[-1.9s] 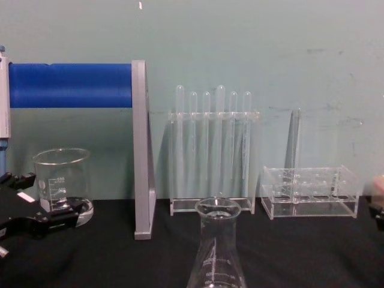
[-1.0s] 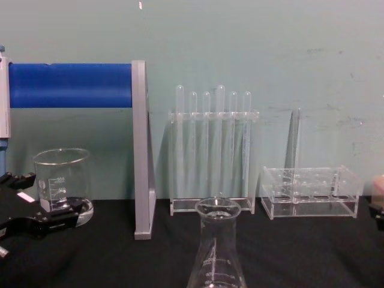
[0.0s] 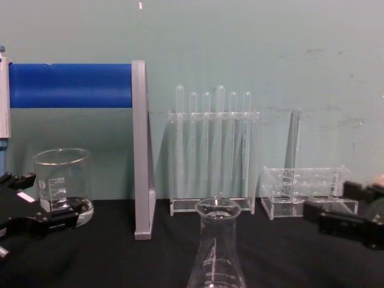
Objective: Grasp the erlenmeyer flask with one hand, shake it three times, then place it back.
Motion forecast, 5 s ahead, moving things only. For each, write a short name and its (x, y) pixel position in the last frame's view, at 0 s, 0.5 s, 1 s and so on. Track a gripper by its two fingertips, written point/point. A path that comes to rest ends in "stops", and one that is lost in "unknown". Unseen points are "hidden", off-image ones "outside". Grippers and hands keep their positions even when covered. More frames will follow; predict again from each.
glass erlenmeyer flask: (217, 271) (217, 271) (217, 271) (217, 271) (217, 271) (217, 271) (217, 271) (217, 271) (235, 221) (256, 172) (268, 156)
robot's right gripper: (307, 206)/(346, 185) (263, 240)/(299, 218) (235, 257)/(270, 225) (210, 247)/(246, 214) (189, 241)/(226, 208) (186, 241)/(223, 208) (189, 238)/(221, 210) (197, 230)/(214, 216) (213, 179)/(230, 167) (242, 115)/(261, 107) (254, 106)/(274, 99)

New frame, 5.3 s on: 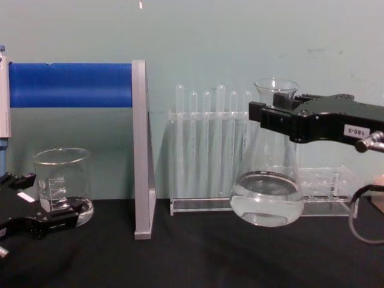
glass erlenmeyer flask: (269, 157) (251, 167) (232, 177) (214, 187) (206, 186) (199, 186) (270, 159) (316, 150) (251, 166) (179, 184) (181, 187)
robot's right gripper: (254, 107)/(274, 99) (254, 108)/(274, 101) (253, 110)/(273, 103) (198, 129)/(219, 121) (106, 157)/(133, 144) (158, 136)/(180, 127) (260, 107)/(280, 102) (315, 101)/(336, 97) (249, 108)/(269, 103) (146, 126)/(170, 118) (121, 141)/(146, 131)

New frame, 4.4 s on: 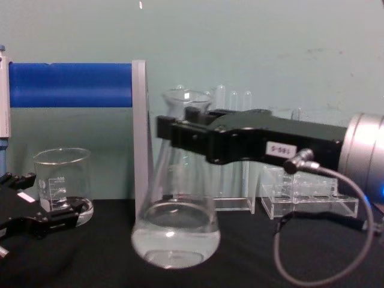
glass erlenmeyer flask: (179, 183) (181, 186) (207, 179) (269, 157) (302, 145) (220, 177) (165, 198) (216, 181) (266, 164) (306, 150) (292, 153)
robot's right gripper: (162, 121)/(185, 114) (116, 142)/(142, 132) (203, 113)/(224, 107) (292, 93)/(312, 88) (298, 93)/(319, 89) (196, 114)/(217, 107) (124, 139)/(149, 128) (136, 136)/(160, 127) (236, 112)/(256, 106) (302, 104)/(322, 99) (283, 103)/(303, 99)

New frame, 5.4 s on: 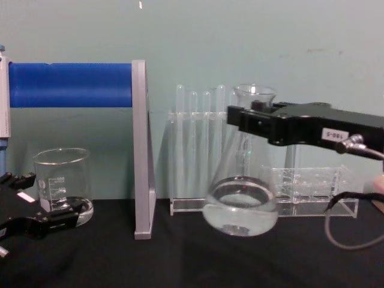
glass erlenmeyer flask: (244, 164) (229, 172) (226, 197) (223, 221) (220, 240) (218, 255) (219, 260) (220, 262) stops
robot's right gripper: (234, 111)/(254, 106) (215, 118)/(235, 112) (209, 155)/(228, 147) (205, 171)/(225, 161) (202, 191)/(221, 180) (201, 210)/(220, 199) (200, 217)/(219, 205) (201, 221)/(219, 209) (200, 221)/(220, 208) (190, 228)/(230, 202) (193, 232)/(234, 204)

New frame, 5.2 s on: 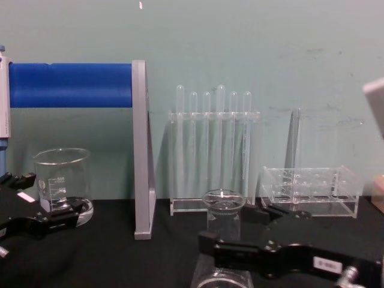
robot's right gripper: (201, 237)/(241, 209) (253, 255)/(289, 221) (303, 198)/(344, 173) (316, 172)/(360, 152) (312, 191)/(355, 166) (315, 193)/(359, 170) stops

